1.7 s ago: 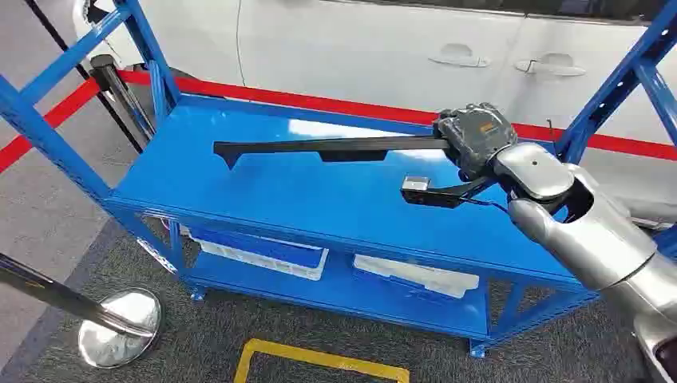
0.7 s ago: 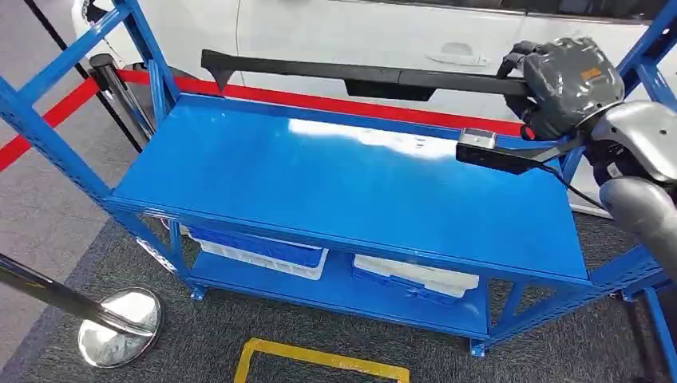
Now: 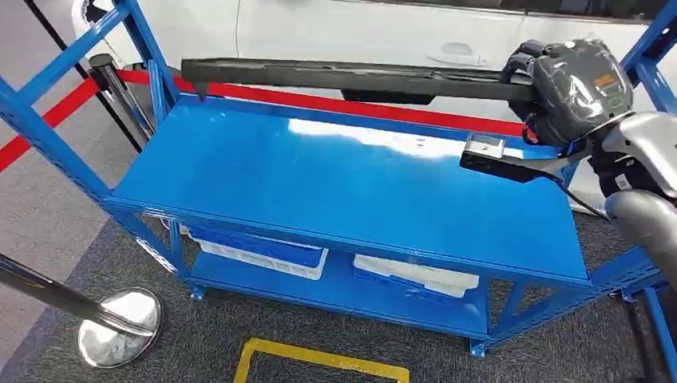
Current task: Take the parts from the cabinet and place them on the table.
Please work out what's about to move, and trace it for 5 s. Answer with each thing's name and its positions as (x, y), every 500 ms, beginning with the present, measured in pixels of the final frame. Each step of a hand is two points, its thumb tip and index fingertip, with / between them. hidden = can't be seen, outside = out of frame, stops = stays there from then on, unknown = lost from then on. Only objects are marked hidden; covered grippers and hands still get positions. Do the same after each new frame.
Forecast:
long black plastic part: (368, 81) (370, 79) (374, 76) (379, 72) (381, 66) (380, 69) (371, 70) (337, 91) (333, 104) (335, 105) (332, 111)
right robot hand: (515, 106)/(502, 76) (519, 106)/(506, 77) (522, 105)/(510, 76) (529, 97)/(517, 67) (541, 79)/(527, 46) (537, 79)/(523, 46) (531, 75)/(515, 43) (498, 83)/(481, 53) (489, 95)/(472, 67) (489, 98)/(472, 70) (484, 106)/(467, 78)

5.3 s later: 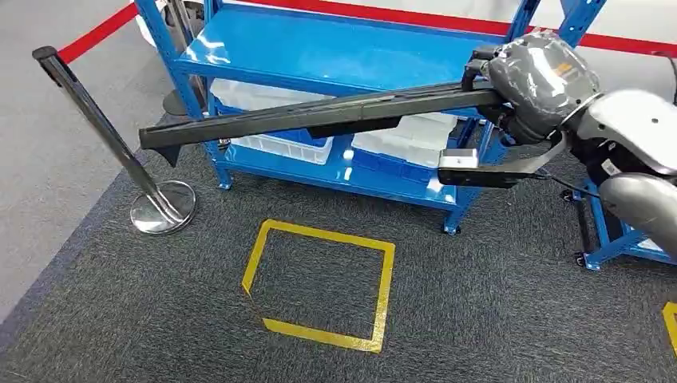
long black plastic part: (334, 114) (330, 113) (326, 112) (339, 108) (372, 90) (414, 66) (423, 86) (442, 96) (456, 108) (476, 116) (487, 121)
right robot hand: (482, 110)/(465, 84) (478, 112)/(462, 85) (474, 112)/(458, 84) (486, 108)/(471, 81) (526, 88)/(511, 58) (575, 71)/(560, 40) (574, 92)/(560, 62) (591, 107)/(578, 78) (605, 121)/(591, 92) (634, 128)/(620, 98) (649, 133)/(634, 103)
human hand on the left: outside outside outside outside outside outside outside (34, 69)/(32, 80) (90, 60)/(88, 71) (158, 42)/(157, 53) (224, 30)/(223, 40)

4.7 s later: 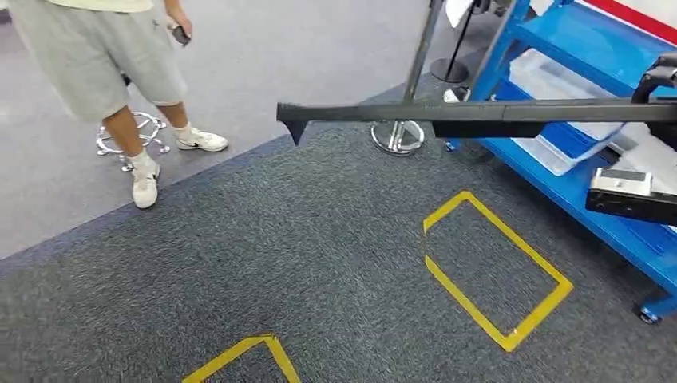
long black plastic part: (487, 117) (488, 123) (489, 128) (492, 132) (498, 142) (504, 139) (498, 141) (501, 152) (507, 171) (510, 191) (512, 211)
right robot hand: (651, 128)/(636, 98) (648, 137)/(632, 105) (645, 145)/(628, 112) (645, 151)/(628, 120) (656, 163)/(639, 131) (672, 159)/(657, 128) (664, 158)/(648, 125) (660, 169)/(643, 137) (661, 185)/(644, 154) (659, 200)/(645, 169) (658, 214)/(645, 183)
human hand on the left: (185, 34)/(184, 44) (250, 27)/(249, 38) (314, 21)/(314, 31) (369, 20)/(371, 30) (440, 21)/(442, 31) (495, 31)/(498, 41) (568, 47)/(570, 58) (641, 74)/(643, 87) outside outside outside

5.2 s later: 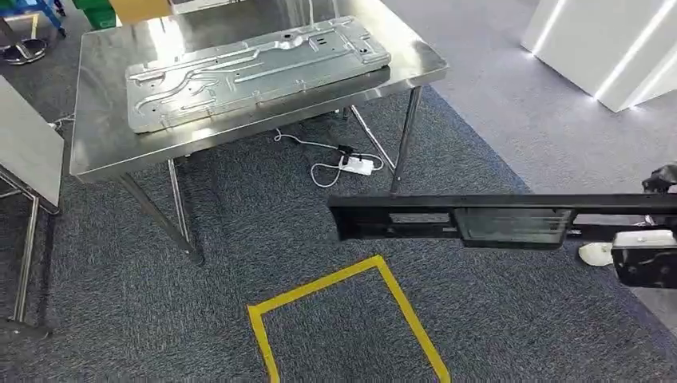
long black plastic part: (513, 219) (503, 203) (489, 189) (472, 177) (461, 165) (455, 153) (453, 149) (448, 146) (444, 143) (422, 123) (412, 121)
right robot hand: (658, 220)/(645, 188) (644, 194)/(630, 160) (629, 174)/(612, 141) (612, 158)/(592, 130) (603, 141)/(581, 115) (599, 124)/(577, 99) (597, 120)/(574, 95) (591, 115)/(569, 90) (585, 111)/(564, 86) (569, 93)/(547, 65) (560, 93)/(536, 65)

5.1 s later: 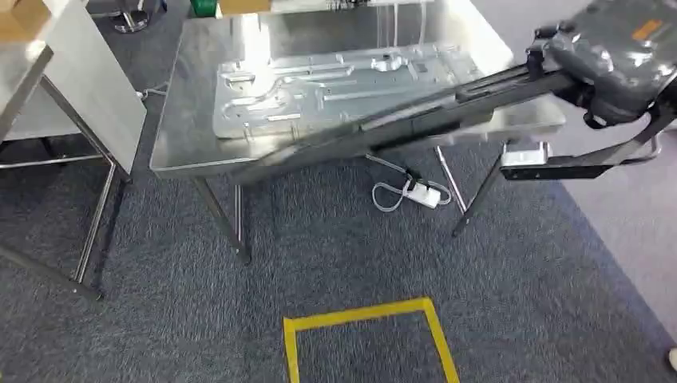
long black plastic part: (410, 122) (410, 119) (418, 114) (420, 114) (419, 118) (418, 122) (421, 125) (423, 126) (420, 136) stops
right robot hand: (559, 94)/(534, 66) (557, 92)/(535, 63) (563, 88)/(541, 60) (564, 89)/(542, 62) (562, 93)/(540, 67) (560, 97)/(538, 72) (560, 108)/(542, 85) (560, 108)/(543, 85) (553, 114)/(535, 92) stops

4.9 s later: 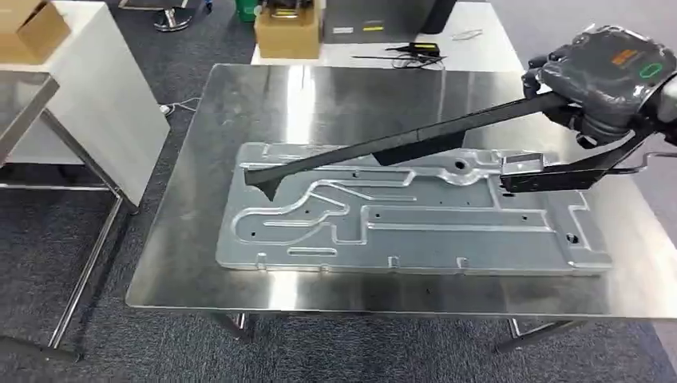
long black plastic part: (415, 141) (429, 134) (465, 131) (484, 140) (483, 154) (479, 167) (480, 178) (480, 174) (479, 165) (477, 146) (470, 121)
right robot hand: (548, 113)/(529, 91) (550, 119)/(533, 97) (578, 124)/(564, 102) (589, 146)/(577, 123) (599, 163)/(582, 131) (610, 177)/(587, 134) (620, 188)/(592, 135) (628, 187)/(603, 133) (636, 186)/(613, 132) (645, 181)/(625, 128) (656, 169)/(640, 115)

